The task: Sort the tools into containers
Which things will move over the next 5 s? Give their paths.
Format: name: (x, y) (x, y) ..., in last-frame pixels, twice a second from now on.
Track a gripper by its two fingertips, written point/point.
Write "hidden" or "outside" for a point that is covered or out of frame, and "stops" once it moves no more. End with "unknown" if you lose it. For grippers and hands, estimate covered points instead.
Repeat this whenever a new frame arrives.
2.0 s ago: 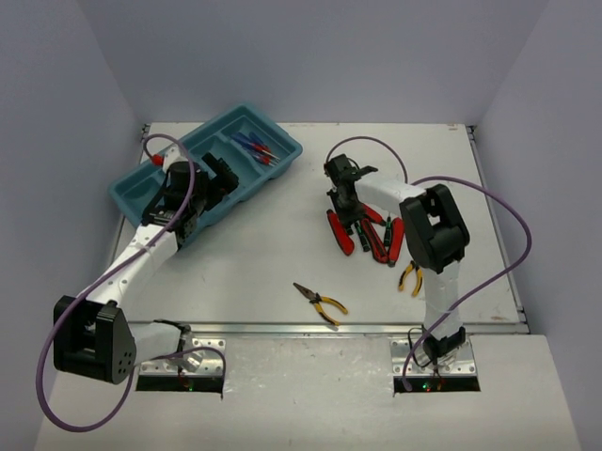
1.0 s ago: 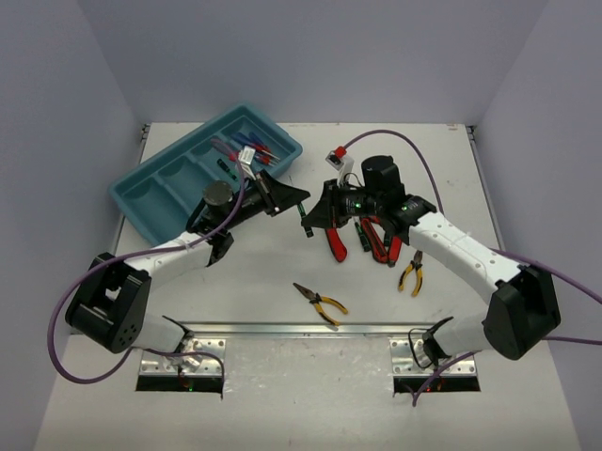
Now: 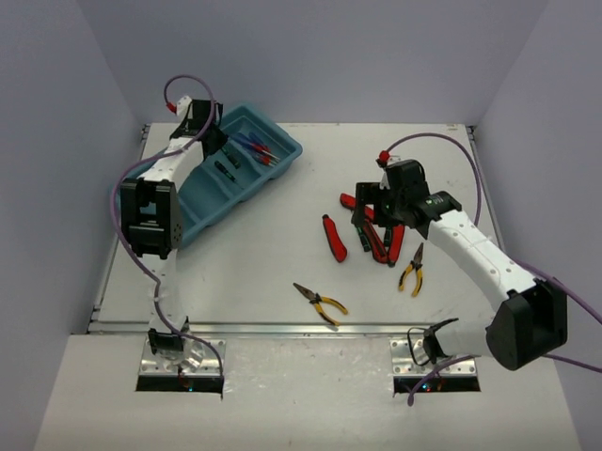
green and black precision screwdriver: (227, 154) (226, 171) (226, 171) hidden hidden (226, 171) (226, 171) (226, 171) hidden (226, 171) (226, 171)
green and black precision screwdriver: (360, 232) (360, 232) (359, 233) (342, 225) (321, 215) (259, 177) (232, 170) (229, 170) hidden (229, 170) (229, 170)
robot's left gripper: (217, 141)/(219, 139) (203, 155)/(227, 136) (206, 164)/(232, 147) (269, 191)/(289, 183) (310, 195)/(316, 194) (279, 164)/(280, 163) (209, 154)/(224, 140) (202, 164)/(227, 144) (214, 185)/(241, 170) (226, 188)/(253, 176) (231, 190)/(258, 179)
robot's right gripper: (354, 219)/(385, 219) (353, 229)/(362, 226) (358, 238)/(363, 237) (351, 237)/(352, 237) (312, 219)/(312, 219) (322, 213)/(348, 214) (359, 219)/(391, 221) (379, 227)/(393, 227) (380, 228)/(388, 229) (381, 236)/(389, 237) (385, 235)/(393, 236)

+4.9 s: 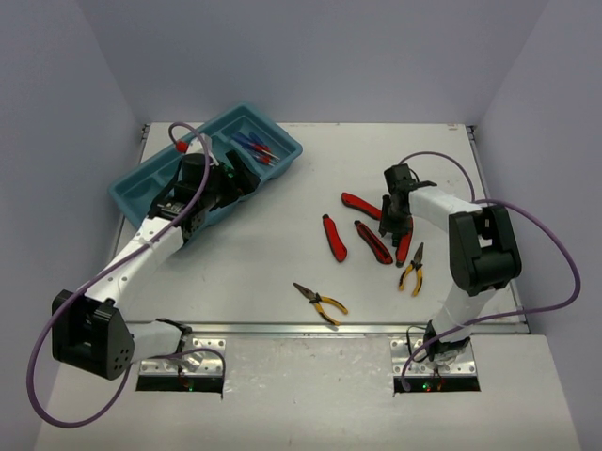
green and black precision screwdriver: (396, 228) (399, 228) (398, 228) (393, 227) (335, 204) (315, 205) (247, 171) (232, 174) (231, 176) hidden (231, 176)
red and black utility knife: (373, 242) (373, 242) (373, 242) (373, 242) (373, 242) (373, 242) (373, 242) (373, 242) (373, 242) (363, 232) (338, 217)
robot's left gripper: (230, 190)/(258, 179) (235, 192)/(263, 182) (237, 194)/(265, 185) (239, 194)/(267, 184) (293, 199)/(308, 196) (319, 194)/(320, 194) (251, 153)/(252, 153) (218, 169)/(239, 152) (232, 160)/(258, 144) (251, 190)/(276, 183) (313, 202)/(334, 203)
robot's right gripper: (384, 235)/(393, 236) (389, 235)/(397, 237) (392, 235)/(401, 236) (395, 239)/(395, 239) (335, 220)/(336, 220) (314, 226)/(314, 226) (326, 211)/(349, 207) (347, 222)/(376, 221) (367, 248)/(390, 242) (372, 254)/(381, 251) (329, 228)/(337, 227)

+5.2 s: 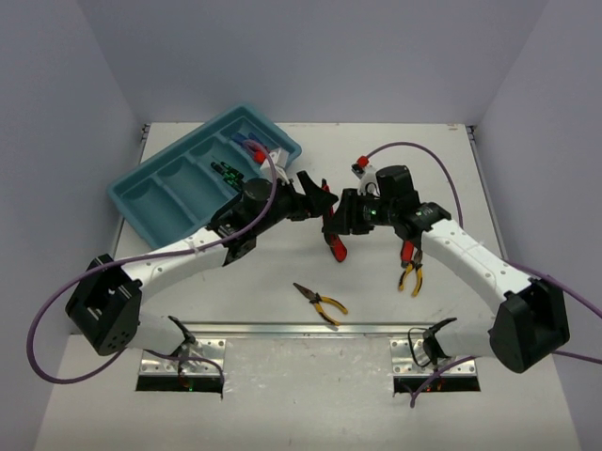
red and black utility knife: (327, 211) (323, 207) (203, 183) (201, 197) hidden (199, 198) stops
red and black utility knife: (335, 238) (335, 238) (335, 238) (335, 238) (336, 242) (334, 242) (323, 227) (323, 223) (320, 219) (314, 217) (228, 186)
robot's left gripper: (318, 197)/(336, 197) (325, 191)/(328, 191) (190, 173)/(193, 171) (174, 191)/(196, 172) (202, 157)/(230, 137) (274, 214)/(294, 205) (316, 200)/(323, 199) (305, 199)/(324, 195) (293, 201)/(312, 195) (313, 196)/(315, 195) (213, 166)/(215, 164)
robot's right gripper: (325, 229)/(331, 229) (318, 223)/(335, 222) (356, 215)/(386, 218) (324, 233)/(351, 229) (329, 239)/(337, 237) (319, 233)/(326, 231) (312, 226)/(319, 225) (315, 221)/(322, 220) (311, 218)/(317, 217) (306, 215)/(312, 213) (330, 199)/(359, 197)

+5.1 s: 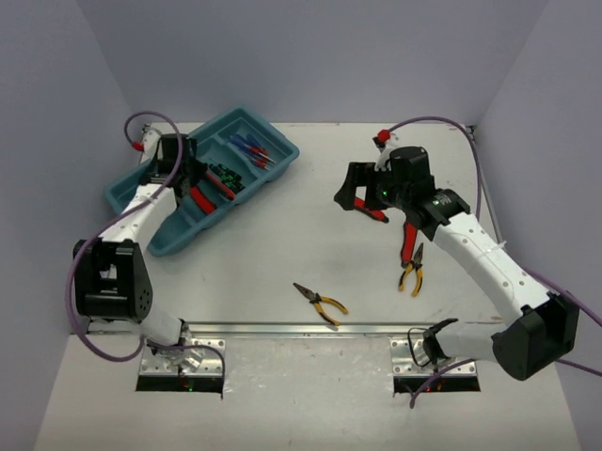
red and black utility knife: (214, 181) (196, 196) (190, 201) stops
red and black utility knife: (364, 207) (364, 207) (365, 207) (347, 207) (310, 203) (287, 190) (225, 186) (192, 194) (192, 194) (192, 194) hidden
red and black utility knife: (408, 241) (408, 241) (408, 241) (408, 241) (408, 241) (408, 241) (408, 241) (408, 241) (408, 241) (406, 241) (376, 235)
robot's left gripper: (202, 168)/(204, 166) (164, 192)/(185, 170) (181, 158)/(206, 136) (237, 190)/(260, 176) (286, 189)/(305, 179) (306, 184)/(310, 183) (181, 167)/(185, 164) (170, 186)/(192, 165) (210, 167)/(237, 151) (221, 188)/(248, 176) (240, 196)/(265, 186)
robot's right gripper: (336, 197)/(366, 195) (346, 212)/(375, 204) (360, 212)/(372, 202) (355, 219)/(361, 217) (305, 212)/(312, 212) (299, 203)/(312, 203) (360, 195)/(392, 196) (383, 217)/(416, 219) (395, 231)/(420, 234) (401, 237)/(414, 239) (377, 241)/(385, 241)

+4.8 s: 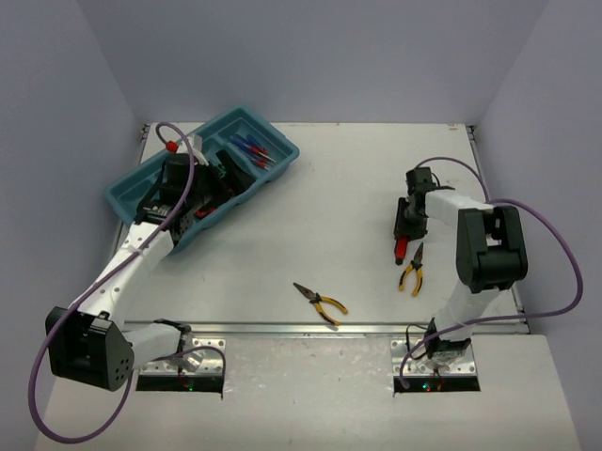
red and black utility knife: (402, 240) (324, 225) (304, 220) (268, 198) (187, 175) (192, 178) stops
yellow-handled pliers: (321, 303) (321, 303) (321, 303) (321, 303) (321, 303) (321, 303) (321, 303) (318, 291) (310, 262) (299, 245) (280, 225)
robot's left gripper: (227, 190)/(254, 179) (278, 207)/(298, 200) (298, 201)/(304, 199) (259, 175)/(262, 174) (171, 166)/(175, 162) (163, 168)/(187, 145) (174, 163)/(200, 142) (208, 200)/(235, 186) (258, 241)/(279, 237) (294, 256)/(303, 259) (294, 236)/(296, 236)
robot's right gripper: (396, 237)/(405, 239) (322, 225)/(329, 223) (297, 220)/(304, 217) (302, 220)/(329, 209) (334, 252)/(361, 239) (339, 272)/(351, 263) (335, 301)/(342, 292) (333, 300)/(333, 300) (325, 272)/(325, 272) (313, 259)/(314, 259) (301, 252)/(327, 239)

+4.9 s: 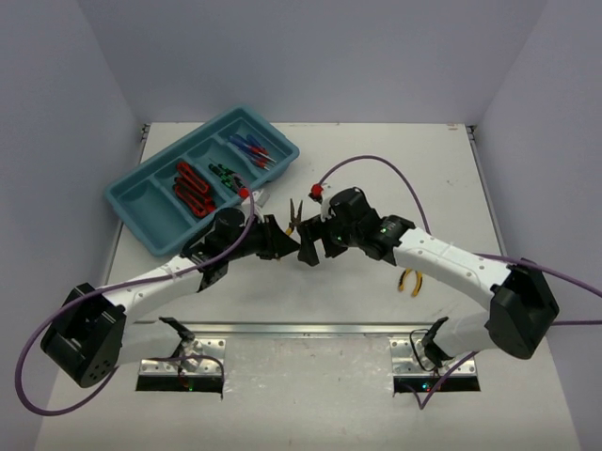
yellow-handled pliers: (295, 230) (184, 192) (170, 218) (167, 229) hidden hidden (167, 228) (167, 228) hidden hidden (167, 228)
yellow-handled pliers: (412, 271) (412, 271) (412, 271) (412, 271) (412, 271) (402, 264) (355, 245) (319, 232) (227, 199) (183, 217) (163, 231)
robot's left gripper: (297, 243)/(299, 243) (189, 190)/(192, 189) (159, 217)/(163, 214) (167, 195)/(196, 176) (216, 210)/(245, 202) (223, 217)/(250, 210) (289, 234)/(307, 235) (319, 243)/(326, 244) (255, 204)/(257, 203) (149, 211)/(151, 210) (148, 202)/(180, 186)
robot's right gripper: (300, 255)/(325, 243) (351, 234)/(383, 227) (362, 244)/(394, 237) (391, 249)/(417, 250) (414, 279)/(426, 282) (407, 277)/(408, 277) (357, 257)/(357, 257) (327, 247)/(327, 247) (335, 237)/(365, 229) (352, 244)/(383, 234) (358, 249)/(390, 239)

